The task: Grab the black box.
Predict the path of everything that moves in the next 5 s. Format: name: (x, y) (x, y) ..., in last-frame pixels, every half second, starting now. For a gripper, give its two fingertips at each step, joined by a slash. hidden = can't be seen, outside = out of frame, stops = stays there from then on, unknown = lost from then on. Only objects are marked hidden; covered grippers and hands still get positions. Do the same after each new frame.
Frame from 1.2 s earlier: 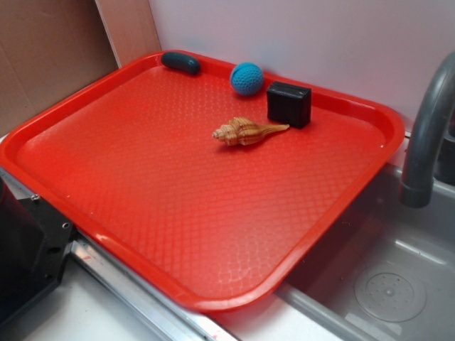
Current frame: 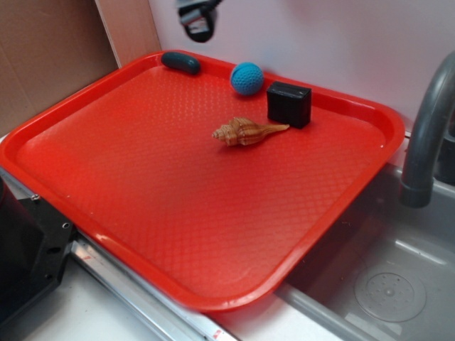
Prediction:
black box: (289, 104) (289, 104) (289, 104) (289, 104) (289, 104) (291, 103) (297, 98) (297, 98) (298, 98) (300, 100) (297, 106)
robot's right gripper: outside/(243, 20) (296, 54)/(286, 74) (255, 54)/(242, 86) (253, 49)/(242, 82) (252, 48)/(241, 80) (281, 68)/(266, 101) (285, 54)/(271, 89) (279, 21)/(265, 61) (298, 49)/(286, 88) (306, 70)/(297, 103) (279, 69)/(273, 90)

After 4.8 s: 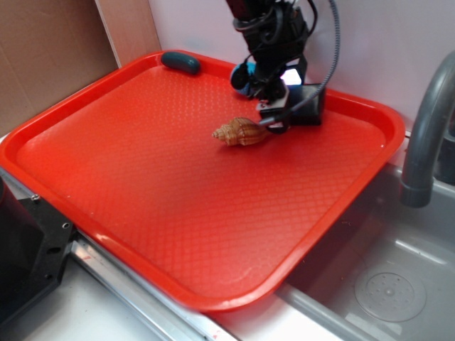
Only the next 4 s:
black box: (302, 104) (290, 109) (288, 110) (294, 110) (300, 110) (302, 110) (301, 112) (306, 114) (306, 114)
blue dimpled ball: (247, 79) hidden (247, 79) (248, 82) (250, 85) (256, 86) (265, 85) (272, 87) (272, 87)
robot's right gripper: (290, 76)/(283, 104) (275, 63)/(271, 76) (277, 58)/(278, 80) (281, 79)/(286, 102) (289, 89)/(293, 112) (264, 74)/(293, 91) (293, 85)/(320, 102) (297, 94)/(322, 111) (247, 91)/(266, 110)

